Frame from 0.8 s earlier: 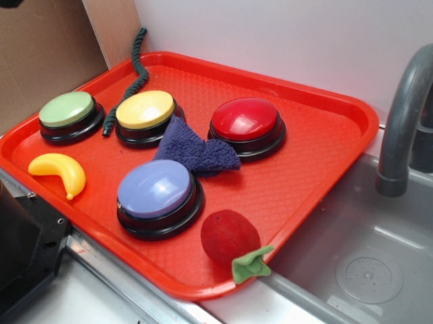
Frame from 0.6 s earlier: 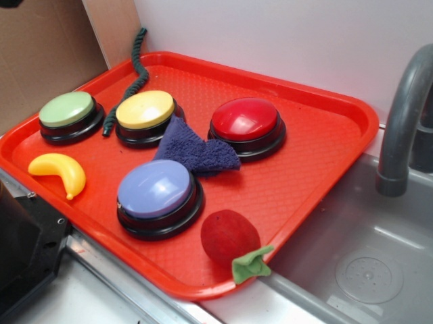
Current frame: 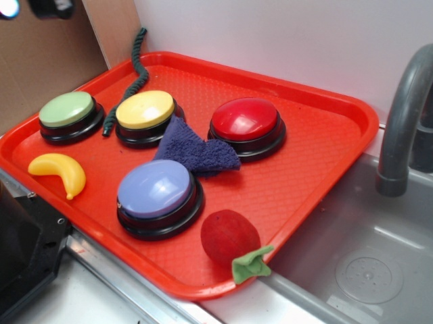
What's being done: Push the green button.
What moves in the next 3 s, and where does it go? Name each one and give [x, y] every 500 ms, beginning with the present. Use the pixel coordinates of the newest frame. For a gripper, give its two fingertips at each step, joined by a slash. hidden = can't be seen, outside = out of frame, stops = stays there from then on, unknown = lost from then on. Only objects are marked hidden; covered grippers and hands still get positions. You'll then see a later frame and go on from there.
robot's right gripper: [25, 20]/[70, 20] [46, 65]/[95, 57] [30, 93]/[78, 82] [46, 102]/[91, 93] [45, 101]/[91, 94] [33, 88]/[81, 81] [35, 92]/[82, 87]

